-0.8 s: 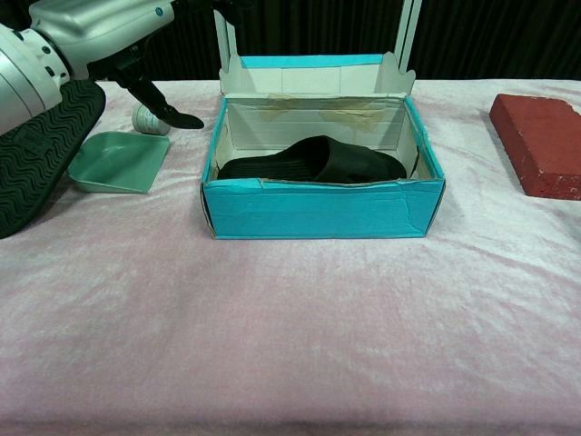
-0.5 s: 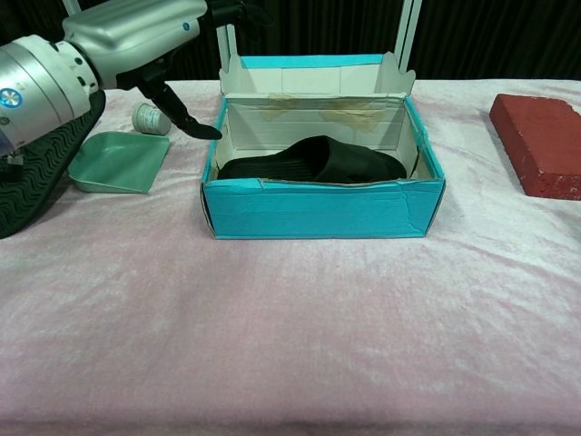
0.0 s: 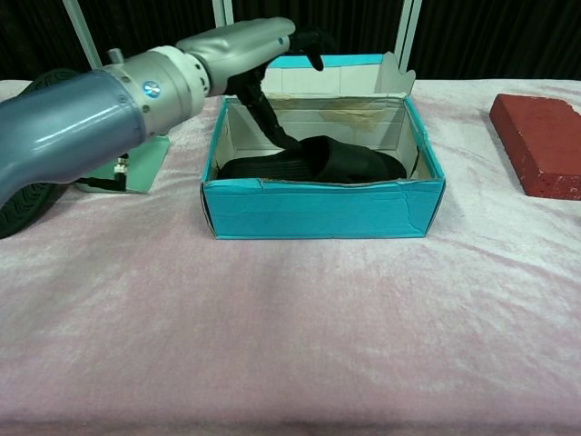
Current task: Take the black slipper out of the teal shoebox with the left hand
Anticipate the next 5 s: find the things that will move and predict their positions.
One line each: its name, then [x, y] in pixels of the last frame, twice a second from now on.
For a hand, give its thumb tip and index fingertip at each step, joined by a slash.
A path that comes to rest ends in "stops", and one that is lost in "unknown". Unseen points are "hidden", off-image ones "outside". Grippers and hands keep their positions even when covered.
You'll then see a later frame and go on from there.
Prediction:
black slipper: [313, 166] [313, 166] [313, 166] [313, 159] [310, 149] [317, 122] [290, 60] [185, 52] [70, 141] [98, 205] [98, 207]
left robot hand: [300, 147]/[320, 69] [322, 170]/[363, 94] [325, 173]/[360, 118] [324, 167]/[349, 119] [320, 159]/[335, 115] [326, 128]/[344, 75] outside outside [74, 138]/[75, 88] [73, 165]/[86, 95] outside

